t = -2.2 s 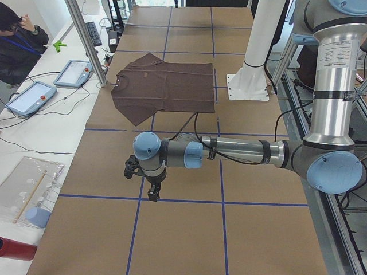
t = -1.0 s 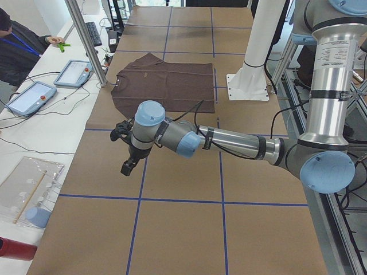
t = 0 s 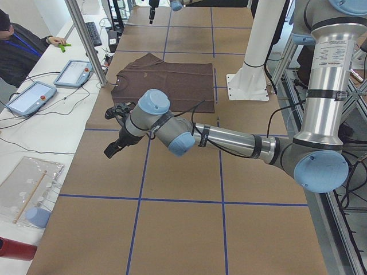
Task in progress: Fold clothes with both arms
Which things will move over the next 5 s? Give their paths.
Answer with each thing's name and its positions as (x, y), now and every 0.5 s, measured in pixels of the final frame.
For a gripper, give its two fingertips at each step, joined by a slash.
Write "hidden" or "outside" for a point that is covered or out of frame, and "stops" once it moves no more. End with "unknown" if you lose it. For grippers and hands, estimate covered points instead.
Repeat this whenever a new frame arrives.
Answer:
robot's right gripper: (150, 26)/(150, 22) (146, 41)/(147, 38) (147, 51)/(148, 47) (148, 55)/(149, 51) (147, 56)/(148, 52) (147, 56)/(148, 53) (147, 56)/(148, 53) (147, 56)/(148, 55) (144, 56)/(144, 56) (144, 64)/(144, 64) (145, 70)/(146, 66)

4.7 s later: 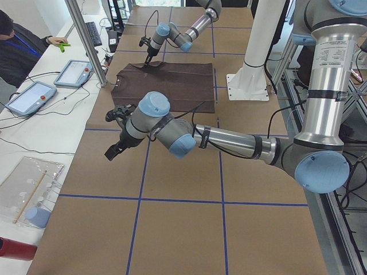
robot's left gripper: (110, 158)/(127, 147) (109, 156)/(126, 145) (122, 133)/(135, 122) (131, 124)/(137, 114) (136, 123)/(139, 115) (137, 125)/(139, 117) (136, 126)/(138, 119) (135, 127)/(137, 121) stops
robot's right gripper: (145, 67)/(145, 66) (144, 69)/(146, 65) (141, 55)/(142, 49) (142, 40)/(143, 34) stops

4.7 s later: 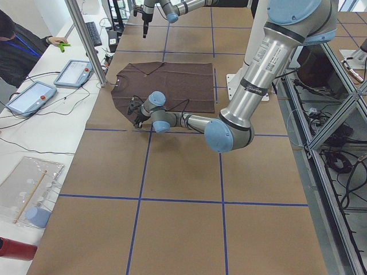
robot's left gripper: (135, 126)/(136, 122) (135, 127)/(136, 122) (136, 124)/(136, 123) (135, 119)/(135, 118) (135, 101)/(135, 101) (138, 93)/(138, 93) (137, 92)/(137, 88) (149, 91)/(152, 80) (179, 94)/(181, 82) (205, 106)/(205, 95) (212, 109)/(212, 102)
robot's right gripper: (144, 38)/(144, 33) (144, 38)/(144, 33) (144, 38)/(145, 33) (144, 38)/(145, 33) (144, 39)/(145, 33) (144, 39)/(145, 33) (144, 39)/(144, 33) (153, 46)/(154, 41) (182, 54)/(183, 50) (199, 57)/(199, 53) (200, 56)/(200, 52)

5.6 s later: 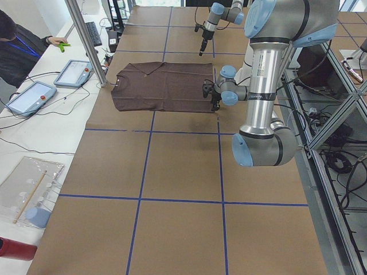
robot's left gripper: (212, 111)/(212, 103) (212, 112)/(212, 105) (212, 113)/(212, 106) (212, 113)/(212, 107) (212, 112)/(212, 109) (212, 108)/(212, 108) (212, 107)/(212, 107) (211, 106)/(211, 106) stops
robot's right gripper: (200, 56)/(200, 52) (200, 56)/(200, 52) (200, 56)/(200, 52) (200, 56)/(200, 52) (200, 56)/(200, 52) (200, 56)/(200, 52) (199, 56)/(200, 54) (202, 58)/(203, 56) (207, 62)/(207, 60) (211, 64)/(211, 62) (212, 65)/(212, 63)

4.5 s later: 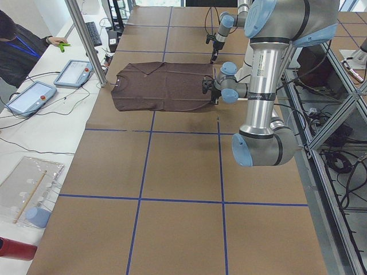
dark brown T-shirt: (164, 87) (164, 87) (164, 86) (169, 85) (174, 83) (173, 84) (169, 86) (166, 89) stops
robot's left gripper: (211, 103)/(211, 103) (210, 103)/(210, 103) (210, 103)/(210, 103) (211, 102)/(211, 102) (217, 88)/(217, 88) (225, 75)/(225, 74) (195, 76)/(195, 76) (169, 82)/(169, 82) (155, 94)/(155, 94) (145, 105)/(145, 105) (144, 107)/(144, 106)
robot's right gripper: (211, 64)/(211, 62) (212, 65)/(212, 63) (212, 65)/(212, 64) (212, 64)/(212, 64) (217, 48)/(217, 48) (219, 37)/(219, 37) (202, 32)/(202, 32) (178, 35)/(178, 35) (163, 48)/(163, 48) (158, 57)/(158, 57) (158, 59)/(158, 59)

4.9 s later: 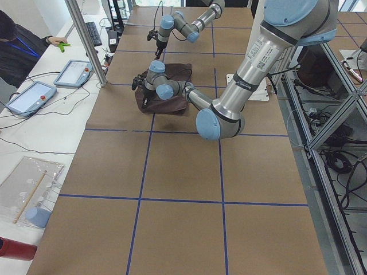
dark brown T-shirt: (164, 89) (164, 89) (164, 89) (164, 89) (163, 90) (160, 92) (154, 96) (149, 99) (145, 103) stops
robot's left gripper: (144, 107)/(144, 107) (151, 104)/(154, 96) (175, 111)/(179, 100) (184, 112)/(185, 105) (184, 109)/(184, 109) (169, 117)/(169, 117) (143, 122)/(143, 122) (119, 124)/(119, 124) (118, 122)/(121, 117) (125, 119)/(133, 109) (125, 119)/(133, 109)
robot's right gripper: (158, 59)/(158, 59) (156, 60)/(158, 55) (156, 59)/(159, 51) (156, 58)/(159, 51) (156, 58)/(159, 51) (156, 59)/(159, 51) (156, 58)/(159, 51) (156, 58)/(159, 50) (157, 60)/(160, 54) (156, 74)/(159, 69) (156, 81)/(159, 77)

